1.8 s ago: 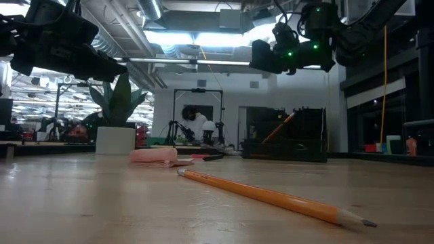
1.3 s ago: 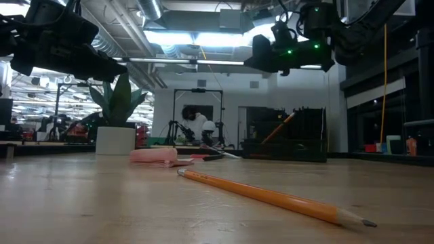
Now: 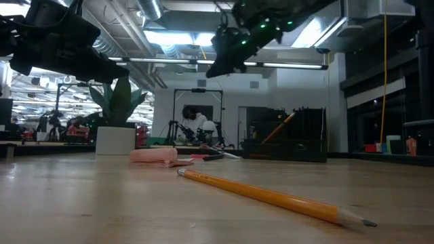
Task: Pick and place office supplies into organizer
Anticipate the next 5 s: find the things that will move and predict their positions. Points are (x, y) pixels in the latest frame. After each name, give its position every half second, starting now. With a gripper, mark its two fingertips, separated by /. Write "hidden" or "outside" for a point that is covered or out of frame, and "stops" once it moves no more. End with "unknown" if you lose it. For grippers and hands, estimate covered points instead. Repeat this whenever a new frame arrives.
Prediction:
robot's right gripper: (207, 76)/(207, 76) (198, 99)/(201, 100) (207, 109)/(211, 111) (208, 107)/(212, 109) (206, 132)/(210, 133) (206, 132)/(211, 133) (216, 118)/(220, 119) (218, 120)/(222, 120) (220, 124)/(225, 124) (219, 133)/(223, 133) (218, 135)/(222, 135)

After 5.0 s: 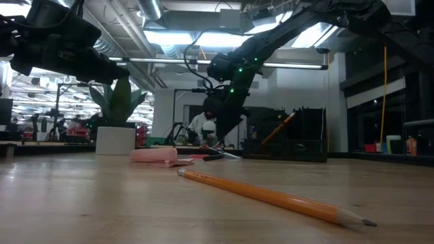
robot's right gripper: (218, 135)/(222, 135) (218, 148)/(222, 148) (218, 148)/(222, 148) (224, 147)/(228, 147) (223, 147)/(227, 147) (224, 148)/(228, 148) (223, 148)/(227, 148) (222, 154)/(226, 154) (223, 154)/(227, 155) (226, 155)/(230, 156) (228, 156)/(232, 157)

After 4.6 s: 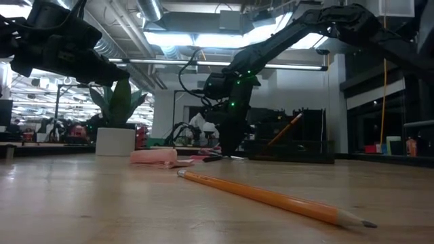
robot's left gripper: (129, 74)/(128, 74) (129, 74)/(128, 74) (129, 74)/(128, 74) (129, 74)/(128, 74) (132, 64)/(132, 64) (136, 78)/(135, 78) (162, 92)/(162, 92) (196, 110)/(196, 110) (194, 135)/(197, 134) (200, 140)/(204, 139) (200, 148)/(205, 148)
robot's right gripper: (227, 156)/(231, 156) (228, 156)/(232, 157) (229, 156)/(232, 156) (217, 149)/(217, 149) (205, 127)/(205, 127) (205, 110)/(205, 110) (215, 90)/(215, 90) (239, 90)/(239, 90) (243, 92)/(243, 92) (243, 95)/(243, 95) (244, 96)/(244, 96)

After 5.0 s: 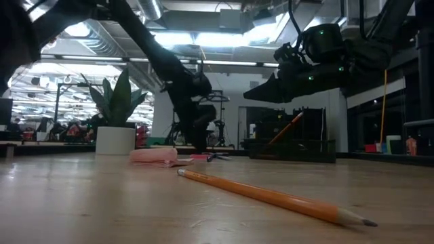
red-handled scissors: (216, 156) (213, 156) (202, 155) (196, 154) (198, 142) (212, 110) (221, 87) (220, 82) (221, 80) (222, 78) (225, 79)
black pen: (211, 158) (210, 158) (202, 158) (190, 158) (182, 157) hidden hidden hidden hidden hidden hidden
pink eraser: (199, 156) (199, 156) (188, 156) hidden hidden hidden hidden hidden hidden hidden hidden
robot's left gripper: (200, 148)/(205, 148) (198, 155)/(202, 154) (187, 157)/(191, 157) (186, 157)/(186, 158) (197, 145)/(197, 145) (220, 91)/(220, 91) (226, 75)/(226, 75) (227, 64)/(228, 64) (227, 59)/(227, 59) (230, 55)/(230, 55) (231, 54)/(231, 54)
robot's right gripper: (244, 96)/(244, 96) (244, 97)/(244, 97) (244, 97)/(244, 97) (244, 97)/(244, 97) (244, 98)/(244, 98) (243, 93)/(243, 93) (241, 72)/(241, 72) (234, 64)/(235, 66) (235, 65)/(238, 68) (229, 53)/(232, 58) (228, 59)/(228, 60)

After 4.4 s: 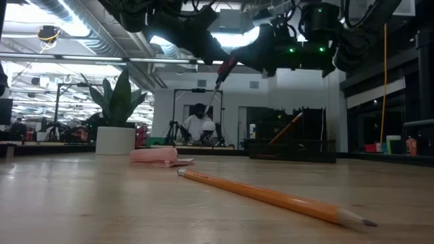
red-handled scissors: (221, 78) (224, 79) (228, 79) (231, 80) (243, 87) (254, 95) (263, 102) (264, 110) (263, 116) (258, 118) (257, 118)
robot's left gripper: (229, 56)/(230, 56) (230, 54)/(231, 54) (226, 54)/(228, 56) (205, 37)/(207, 38) (203, 47)/(203, 47) (183, 51)/(183, 51) (178, 53)/(178, 53) stops
robot's right gripper: (231, 53)/(234, 58) (227, 58)/(229, 60) (228, 60)/(228, 60) (233, 61)/(234, 62) (253, 53)/(254, 53) (262, 67)/(263, 67) (256, 85)/(257, 84) (256, 98)/(258, 97) (259, 105)/(264, 105) (257, 104)/(263, 103) (255, 77)/(260, 78)

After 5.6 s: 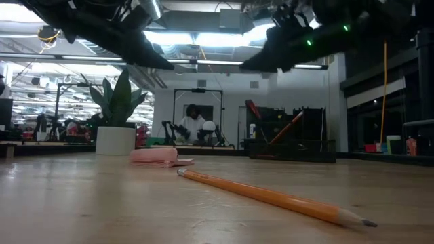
black pen: hidden hidden hidden hidden hidden hidden hidden (155, 157) (155, 157) (156, 148) (157, 133)
robot's left gripper: (173, 68)/(173, 68) (167, 80)/(167, 80) (166, 108)/(166, 108) (168, 108)/(168, 108) (169, 125)/(169, 125) (164, 140)/(164, 140) (163, 140)/(166, 141) (157, 148)/(163, 149) (153, 158)/(158, 158) (151, 158)/(152, 158) (154, 139)/(155, 139)
robot's right gripper: (240, 68)/(240, 68) (258, 71)/(258, 71) (258, 74)/(258, 74) (258, 75)/(258, 75) (258, 75)/(258, 75) (258, 77)/(258, 77) (258, 77)/(258, 77) (258, 81)/(258, 82) stops

